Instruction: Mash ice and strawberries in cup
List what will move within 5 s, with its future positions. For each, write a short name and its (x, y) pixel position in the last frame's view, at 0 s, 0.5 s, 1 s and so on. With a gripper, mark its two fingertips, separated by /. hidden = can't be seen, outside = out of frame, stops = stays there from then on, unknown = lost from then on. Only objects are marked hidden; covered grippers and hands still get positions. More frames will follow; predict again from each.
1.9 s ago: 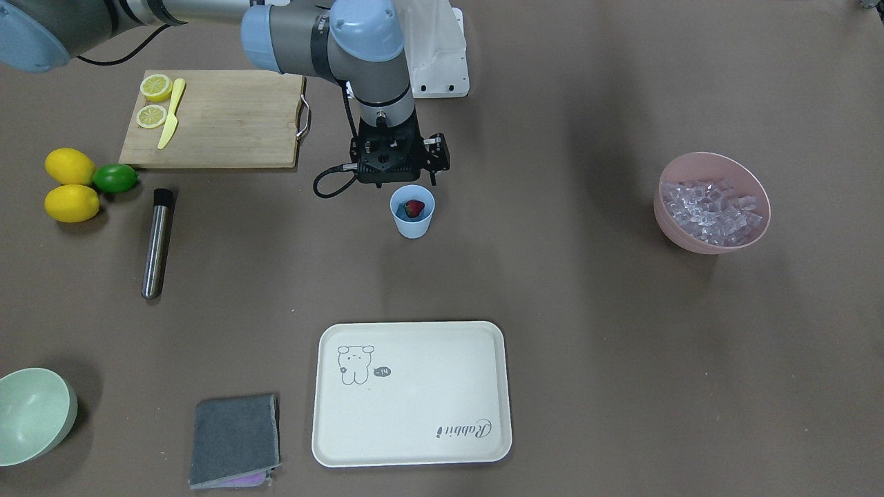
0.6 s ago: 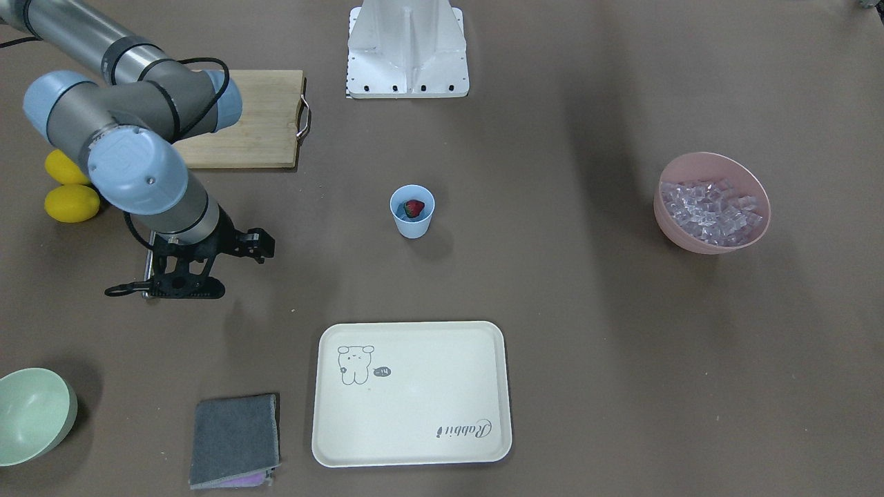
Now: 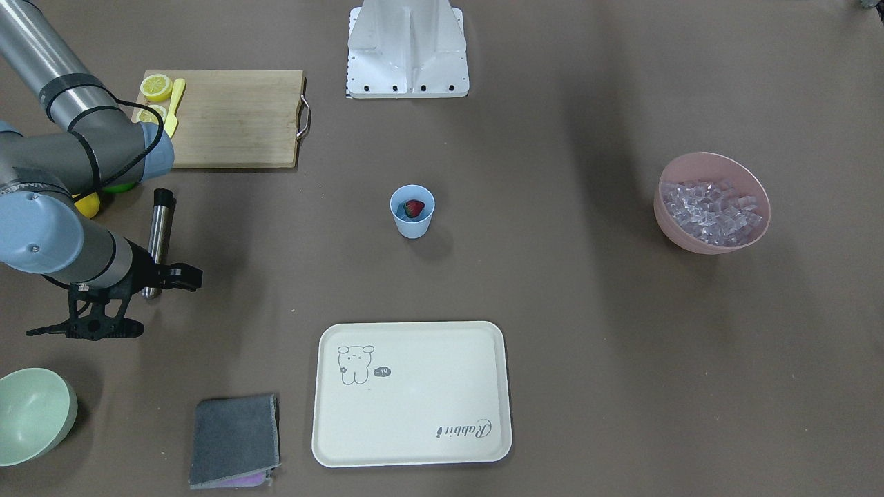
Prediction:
steel muddler with black tip: (157, 243) (157, 243) (158, 243) (158, 243) (159, 243) (170, 243) (182, 242) (202, 239) (273, 216) (343, 193) (408, 173)
robot's right gripper: (194, 286)/(140, 286) (180, 281)/(126, 282) (171, 280)/(122, 283) (173, 281)/(133, 282) (180, 275)/(145, 275) (176, 274)/(146, 274) (175, 272)/(160, 272) (199, 273)/(183, 275) (210, 264)/(191, 269) (353, 211)/(336, 221) (431, 164)/(415, 177)

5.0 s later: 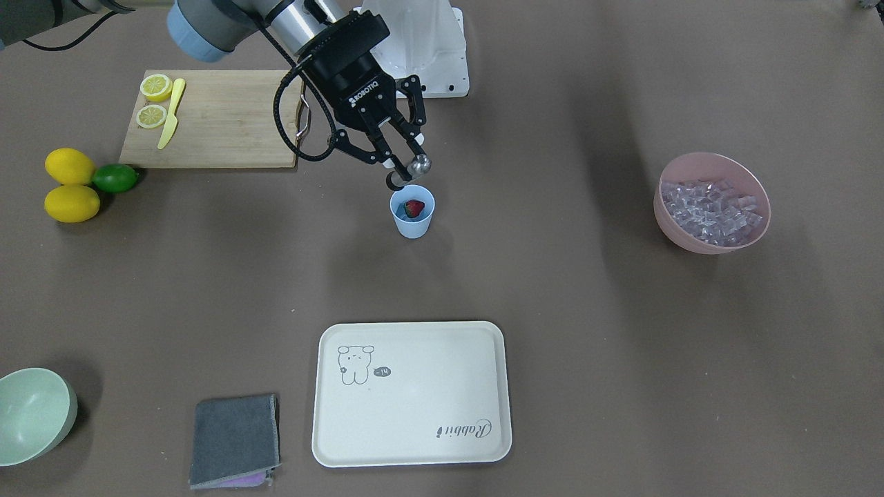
steel muddler with black tip: (407, 173) (411, 180) (414, 188) (418, 183) (422, 173) (425, 173) (427, 173) (424, 180) (419, 191) (422, 186) (399, 176)
robot's right gripper: (427, 168)/(412, 181) (444, 151)/(430, 165) (432, 178)/(419, 191) (425, 179)/(413, 191) (458, 141)/(444, 154) (462, 122)/(448, 136) (446, 150)/(433, 164) (428, 187)/(415, 201) (419, 197)/(407, 210) (439, 184)/(425, 198) (426, 169)/(409, 182)

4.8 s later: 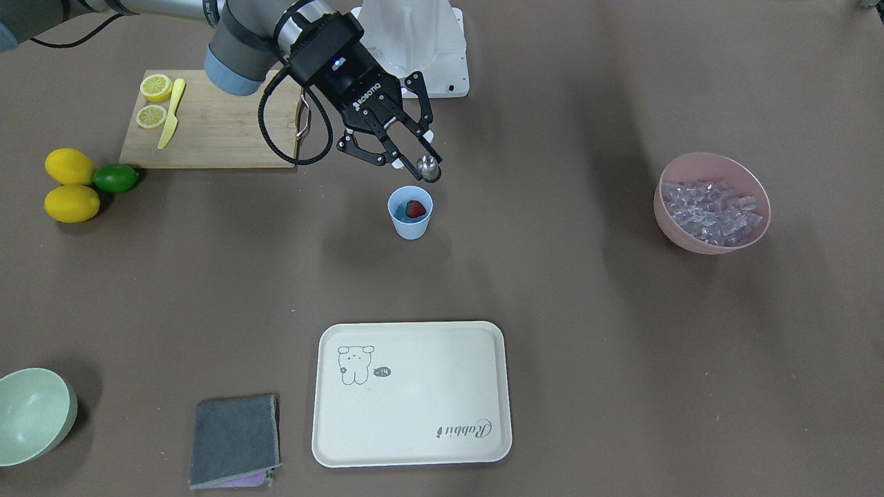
steel muddler with black tip: (430, 170) (348, 186) (261, 190) (170, 187) (139, 205) (135, 231) (144, 239) (149, 241) stops
robot's left gripper: outside outside outside/(878, 132) outside/(870, 139) outside/(869, 137) outside/(866, 126) stops
robot's right gripper: (440, 167)/(424, 182) (373, 190)/(356, 201) (232, 219)/(215, 226) (149, 220)/(132, 221) (143, 241)/(126, 241) (137, 269)/(121, 269) (149, 272)/(133, 273) (161, 270)/(140, 271) (171, 274)/(120, 277) (110, 279)/(50, 284) outside

